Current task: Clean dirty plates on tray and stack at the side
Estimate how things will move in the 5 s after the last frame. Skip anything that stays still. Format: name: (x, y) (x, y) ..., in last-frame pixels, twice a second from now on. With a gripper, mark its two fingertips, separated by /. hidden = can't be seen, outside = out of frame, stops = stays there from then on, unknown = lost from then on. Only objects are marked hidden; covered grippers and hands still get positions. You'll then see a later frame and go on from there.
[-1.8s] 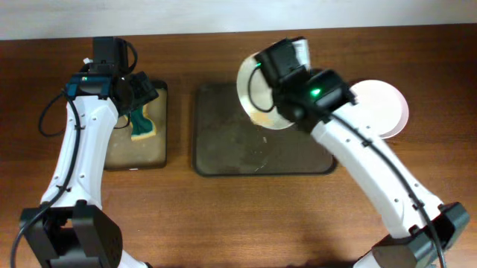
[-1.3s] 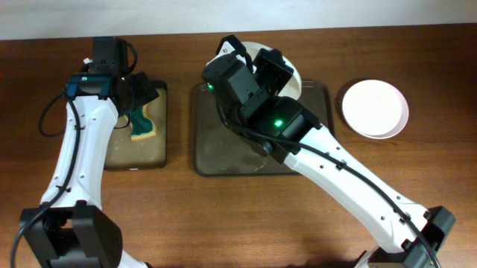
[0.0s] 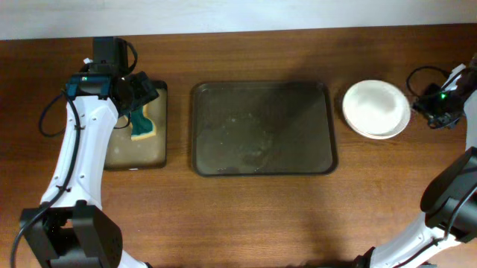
robot's left gripper: (113, 112)/(146, 92) (113, 112)/(146, 93) (113, 113)/(146, 93) (113, 113)/(146, 93) (113, 113)/(146, 93) (113, 113)/(146, 93) (113, 113)/(146, 93) (113, 113)/(146, 93) (117, 119)/(152, 102) (110, 172)/(150, 161) (113, 171)/(152, 163)
robot's right gripper: (411, 106)/(425, 116) (396, 116)/(428, 136) (352, 167)/(387, 179) (324, 160)/(358, 156) (318, 172)/(355, 156) (341, 161)/(381, 160) stops

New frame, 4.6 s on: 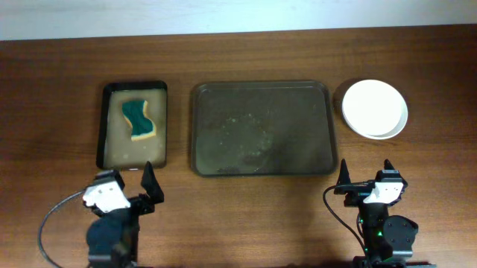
robot's left gripper: (107, 173)/(147, 162) (114, 174)/(153, 166) stops

